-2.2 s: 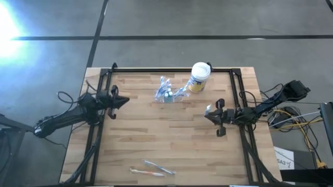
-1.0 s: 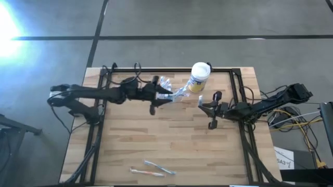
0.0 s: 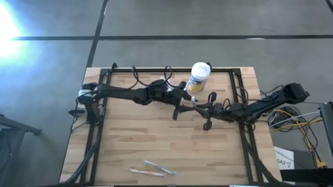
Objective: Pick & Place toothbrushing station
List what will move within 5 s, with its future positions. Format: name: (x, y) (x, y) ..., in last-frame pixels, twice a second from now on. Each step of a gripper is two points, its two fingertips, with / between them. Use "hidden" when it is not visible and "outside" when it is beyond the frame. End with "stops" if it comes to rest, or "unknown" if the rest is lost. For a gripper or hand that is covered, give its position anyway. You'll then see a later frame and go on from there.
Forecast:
wrapped white and purple toothbrush: (194, 104) (192, 104) (189, 105) (170, 103) (149, 102) (134, 102) (131, 99) (140, 96) (169, 92) (176, 88) (177, 88)
robot's left gripper: (197, 99)/(196, 107) (196, 101)/(195, 107) (194, 106)/(194, 107) (178, 101)/(178, 102) (146, 100)/(146, 101) (137, 103)/(137, 104) (135, 104)/(135, 105) (141, 96)/(141, 96) (170, 90)/(170, 91) (180, 86)/(180, 87) (181, 86)/(181, 87)
robot's right gripper: (193, 107)/(193, 106) (192, 107)/(192, 106) (192, 108)/(192, 107) (192, 109)/(193, 104) (197, 110)/(197, 108) (207, 108)/(207, 108) (210, 107)/(210, 107) (209, 108)/(209, 108) (206, 110)/(206, 110) stops

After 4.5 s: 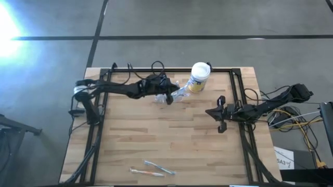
robot's left gripper: (180, 86)/(180, 87) (181, 86)/(181, 87) (180, 88)/(180, 89) (179, 85)/(179, 86) (180, 87)/(180, 87) (180, 89)/(180, 90) (180, 87)/(182, 91) (178, 80)/(181, 87) (176, 83)/(179, 89) (175, 83)/(177, 90) (147, 96)/(147, 102)

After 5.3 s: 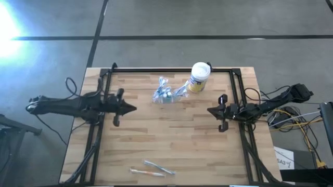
wrapped blue toothbrush: (159, 167) (159, 167) (159, 167) (159, 167) (159, 167) (159, 167) (159, 167) (159, 167) (159, 167) (157, 163) (155, 157)
robot's left gripper: (136, 107)/(136, 107) (128, 109)/(128, 109) (132, 112)/(132, 113) stops
robot's right gripper: (207, 109)/(207, 109) (207, 109)/(207, 109) (207, 109)/(207, 109) (206, 110)/(206, 110) (189, 118)/(189, 118) (166, 143)/(166, 142) (151, 166)/(152, 159) (156, 169)/(158, 161) (156, 169)/(158, 161) (159, 165)/(160, 159) (159, 152)/(160, 152)

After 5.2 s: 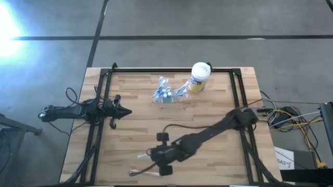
wrapped blue toothbrush: (153, 155) (165, 144) (178, 132) (175, 123) (167, 117) (161, 115) stops
robot's left gripper: (132, 113)/(132, 114) (132, 113)/(132, 114) (132, 112)/(132, 112) (133, 111)/(133, 111) (139, 114)/(139, 116) (150, 111)/(149, 118) (161, 114)/(159, 122) (162, 118)/(162, 119) (161, 117)/(161, 118) (160, 116)/(160, 117) (159, 116)/(158, 120)
robot's right gripper: (154, 153)/(154, 153) (166, 143)/(166, 142) (178, 132)/(178, 132) (181, 124)/(181, 123) (163, 118)/(163, 118) (159, 116)/(159, 116) (160, 115)/(160, 115) (160, 115)/(160, 115) (159, 117)/(159, 113) (159, 117)/(159, 113) (162, 116)/(162, 115)

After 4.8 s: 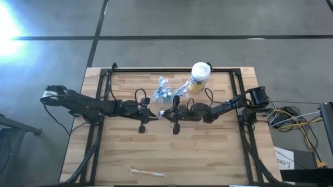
wrapped blue toothbrush: (160, 116) (168, 113) (176, 107) (180, 95) (178, 86) stops
robot's left gripper: (160, 117)/(160, 118) (154, 112)/(153, 121) (138, 110)/(138, 116) (133, 115)/(133, 115) (132, 116)/(132, 116) (132, 115)/(132, 116) (132, 115)/(132, 116) (132, 116)/(132, 116) (132, 117)/(132, 117) (131, 116)/(131, 116) (128, 114)/(128, 114)
robot's right gripper: (159, 115)/(159, 115) (166, 116)/(166, 115) (176, 105)/(176, 105) (178, 95)/(179, 95) (179, 87)/(180, 87) (179, 89)/(179, 89) (179, 88)/(179, 88) (176, 90)/(180, 87) (178, 97)/(182, 91) (182, 114)/(183, 113) (187, 121)/(187, 121)

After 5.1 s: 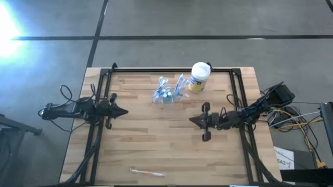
robot's left gripper: (128, 112)/(128, 112) (128, 110)/(128, 110) (129, 110)/(129, 111) (129, 110)/(129, 110) (129, 108)/(129, 108) (130, 112)/(130, 112) (131, 112)/(131, 112) (131, 126)/(131, 126) (132, 144)/(132, 144) (132, 153)/(132, 153) (130, 150)/(130, 150)
robot's right gripper: (190, 120)/(190, 120) (192, 120)/(192, 120) (207, 112)/(207, 112) (215, 109)/(215, 108) (216, 109)/(216, 109) (212, 112)/(212, 112) (210, 112)/(210, 112) (210, 112)/(210, 112) (209, 112)/(209, 112) (206, 113)/(206, 113) (182, 132)/(182, 132)

